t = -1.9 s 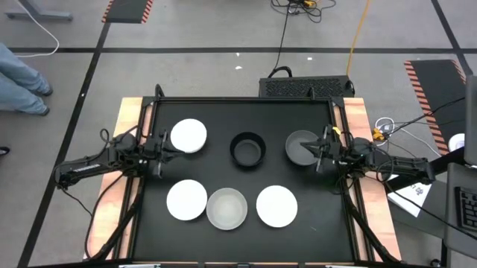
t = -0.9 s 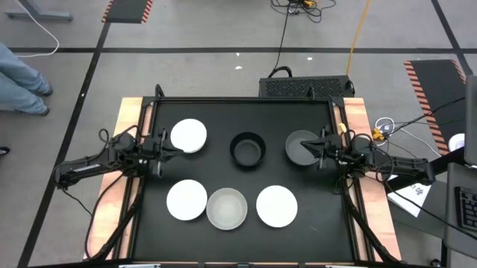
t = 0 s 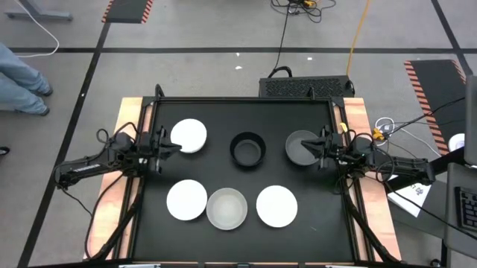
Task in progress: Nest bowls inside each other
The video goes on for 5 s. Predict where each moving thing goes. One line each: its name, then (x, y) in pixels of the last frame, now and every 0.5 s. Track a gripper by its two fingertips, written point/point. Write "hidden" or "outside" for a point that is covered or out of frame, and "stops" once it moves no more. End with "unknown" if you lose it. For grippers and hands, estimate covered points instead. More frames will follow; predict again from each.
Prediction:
right gripper: (300, 143)/(301, 141) (302, 137)/(307, 130) (307, 140)/(309, 127) (312, 147)/(308, 130) (313, 146)/(307, 130) (311, 146)/(306, 134) (312, 149)/(306, 138) (310, 148)/(303, 138) (309, 147)/(301, 138) (311, 144)/(303, 134) (312, 144)/(305, 135)

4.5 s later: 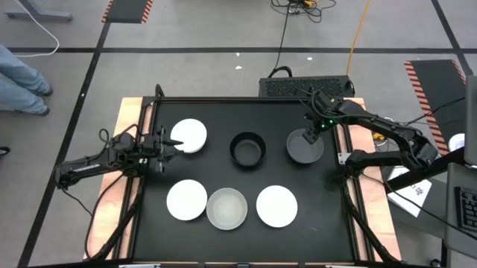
dark gray bowl: (306, 146) (306, 146) (306, 146) (306, 146) (306, 146) (305, 147) (304, 147) (302, 146) (300, 145) (292, 135) (281, 135)
right gripper: (311, 144)/(303, 134) (312, 144)/(305, 135) (311, 145)/(304, 136) (310, 147)/(304, 137) (309, 148)/(303, 139) (309, 147)/(303, 140) (307, 146)/(304, 141) (306, 145)/(305, 141) (304, 144)/(306, 141) (302, 134)/(303, 131) (295, 127)/(297, 124)

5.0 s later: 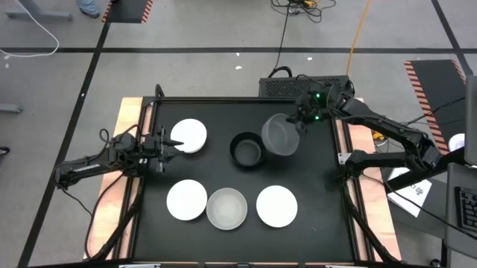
dark gray bowl: (281, 135) (286, 134) (288, 139) (282, 149) (273, 151) (267, 144) (257, 136) (250, 133) (247, 134) (249, 138) (248, 144)
right gripper: (295, 127)/(297, 124) (296, 120)/(297, 118) (294, 121)/(296, 119) (286, 131)/(287, 128) (277, 133)/(278, 131) (272, 126)/(272, 124) (262, 120)/(263, 118) (255, 119)/(257, 117) (256, 124)/(257, 122) (258, 131)/(259, 128) (255, 138)/(257, 135)

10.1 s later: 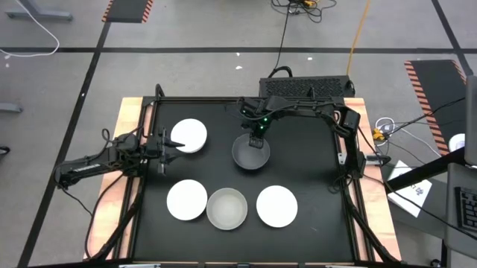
left gripper: (186, 145)/(185, 154) (186, 144)/(185, 153) (185, 143)/(185, 152) (185, 143)/(185, 152) (185, 143)/(185, 152) (185, 143)/(185, 152) (183, 137)/(184, 147) (177, 125)/(181, 135) (172, 112)/(178, 123) (182, 111)/(180, 124) (192, 109)/(181, 125)
right gripper: (256, 147)/(257, 139) (256, 143)/(258, 134) (275, 135)/(273, 127) (291, 136)/(294, 131) (299, 139)/(305, 136) (296, 144)/(301, 141) (294, 146)/(299, 144) stops

